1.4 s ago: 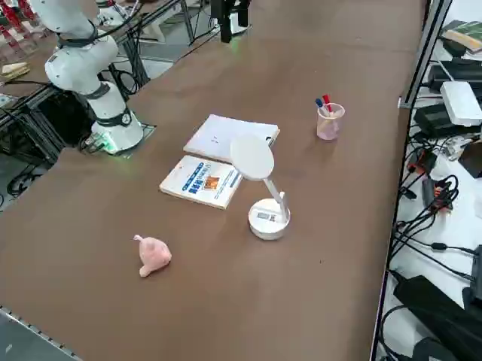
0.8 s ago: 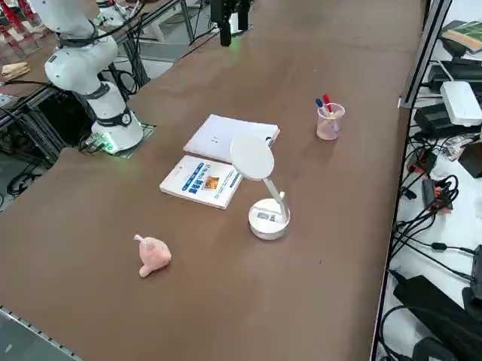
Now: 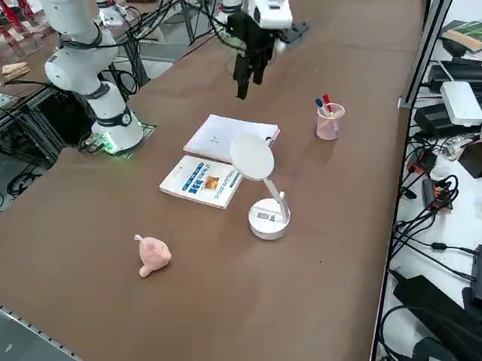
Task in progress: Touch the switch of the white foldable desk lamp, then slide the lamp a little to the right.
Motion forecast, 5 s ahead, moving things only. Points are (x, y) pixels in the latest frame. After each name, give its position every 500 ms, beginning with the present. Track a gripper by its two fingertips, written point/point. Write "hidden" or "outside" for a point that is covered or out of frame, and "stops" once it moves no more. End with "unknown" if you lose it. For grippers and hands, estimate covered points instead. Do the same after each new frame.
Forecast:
gripper: (241, 98)/(257, 84) (251, 127)/(267, 114) (255, 154)/(269, 144) (257, 176)/(268, 165) (259, 191)/(268, 180) (260, 193)/(268, 183) (264, 195)/(271, 185) (269, 197)/(275, 187) (270, 199)/(276, 188) (272, 201)/(278, 190) (273, 204)/(279, 192)

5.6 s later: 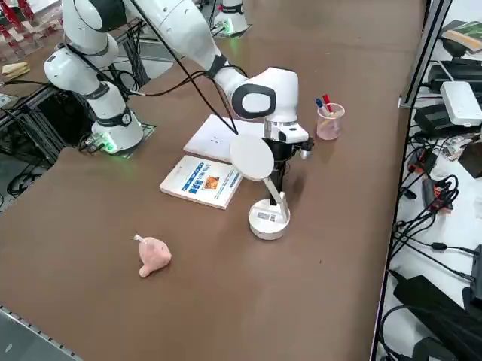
gripper: (274, 204)/(279, 192) (273, 204)/(278, 193) (271, 190)/(275, 180) (270, 185)/(275, 175) (269, 169)/(270, 160) (278, 155)/(270, 146) (287, 165)/(269, 158) (295, 171)/(271, 166) (293, 177)/(269, 171) (291, 183)/(265, 176) (289, 187)/(262, 179)

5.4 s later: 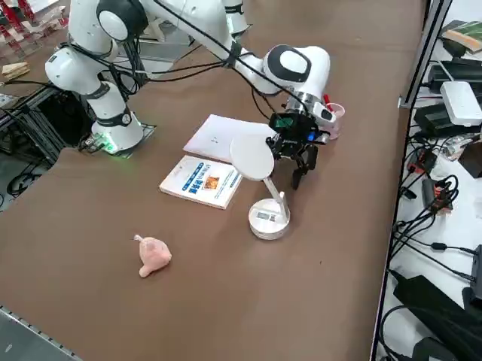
white foldable desk lamp: (261, 186) (261, 186) (261, 186) (261, 186) (253, 185) (245, 184) (237, 183) (221, 190) (211, 189) (211, 191) (212, 193)
gripper: (294, 188)/(266, 182) (300, 196)/(271, 191) (298, 201)/(270, 196) (289, 205)/(276, 202) (285, 205)/(280, 204) (281, 203)/(276, 202) (260, 207)/(256, 204) (243, 217)/(239, 214) (226, 218)/(224, 214) (222, 221)/(220, 217) (223, 223)/(219, 216)

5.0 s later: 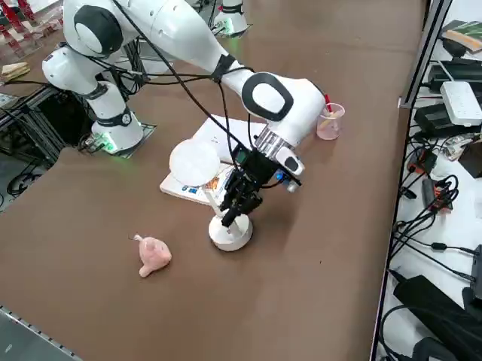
gripper: (223, 223)/(219, 216) (227, 225)/(220, 211) (243, 216)/(232, 201) (269, 195)/(253, 181) (283, 153)/(268, 143) (281, 99)/(269, 88) (255, 41)/(253, 32) (222, 3)/outside outside (233, 3)/outside (235, 12)/outside

